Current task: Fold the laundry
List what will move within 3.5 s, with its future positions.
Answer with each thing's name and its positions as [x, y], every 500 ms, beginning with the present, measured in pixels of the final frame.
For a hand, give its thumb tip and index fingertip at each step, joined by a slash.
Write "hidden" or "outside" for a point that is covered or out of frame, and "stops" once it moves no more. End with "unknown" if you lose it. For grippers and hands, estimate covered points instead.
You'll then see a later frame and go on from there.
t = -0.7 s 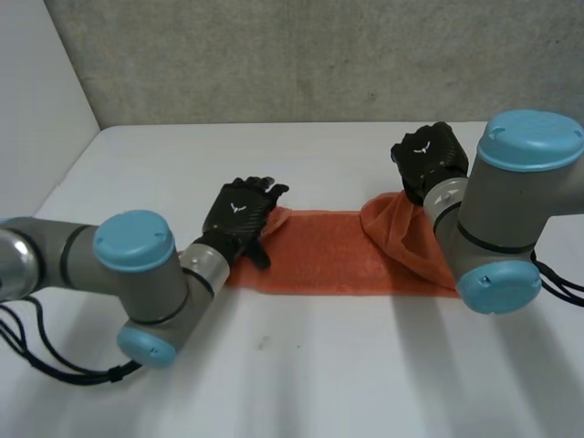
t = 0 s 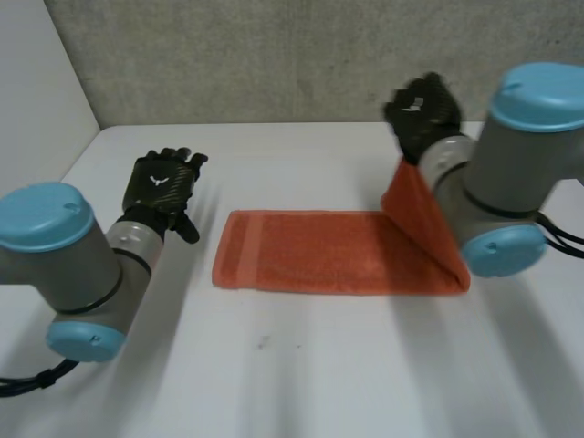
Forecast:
orange towel: [351, 246] [320, 250] [319, 250] [324, 251] [333, 253] [320, 255] [302, 256] [302, 256]
left hand: [193, 239]/[204, 158] [177, 253]/[191, 170] [228, 260]/[245, 182] [260, 263]/[278, 190] [221, 262]/[236, 186] [196, 257]/[208, 177] [228, 227]/[237, 142] [258, 266]/[260, 191]
right hand: [403, 150]/[388, 113] [255, 207]/[246, 186] [323, 253]/[308, 214] [398, 280]/[380, 230] [418, 263]/[405, 228] [332, 270]/[320, 249] [300, 251]/[280, 194] [339, 266]/[319, 199]

